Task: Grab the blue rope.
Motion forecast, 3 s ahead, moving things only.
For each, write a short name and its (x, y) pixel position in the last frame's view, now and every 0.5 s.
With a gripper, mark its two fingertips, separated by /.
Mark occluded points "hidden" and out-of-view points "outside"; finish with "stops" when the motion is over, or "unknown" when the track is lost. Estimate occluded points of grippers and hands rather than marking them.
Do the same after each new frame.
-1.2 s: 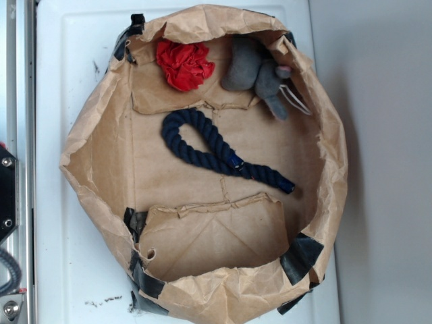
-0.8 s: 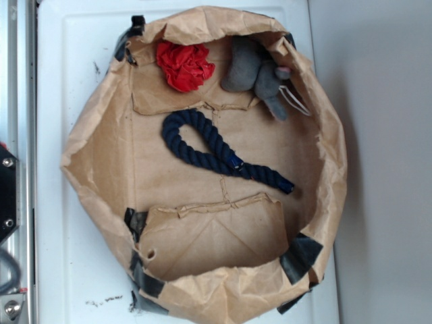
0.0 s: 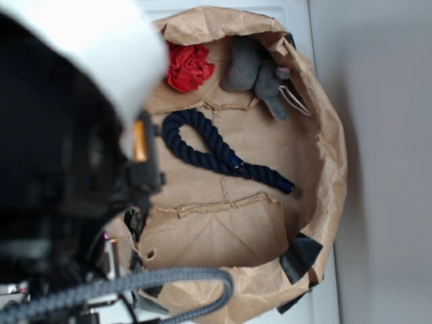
dark blue rope: (215, 153) (215, 153) (215, 153) (215, 153) (215, 150) (215, 147) (186, 151)
black robot gripper: (115, 209)/(128, 132) (171, 198)/(187, 129) (227, 187)/(245, 126) (248, 182)/(264, 132) (245, 174)/(253, 144) (243, 165)/(246, 150) (219, 167)/(224, 151)

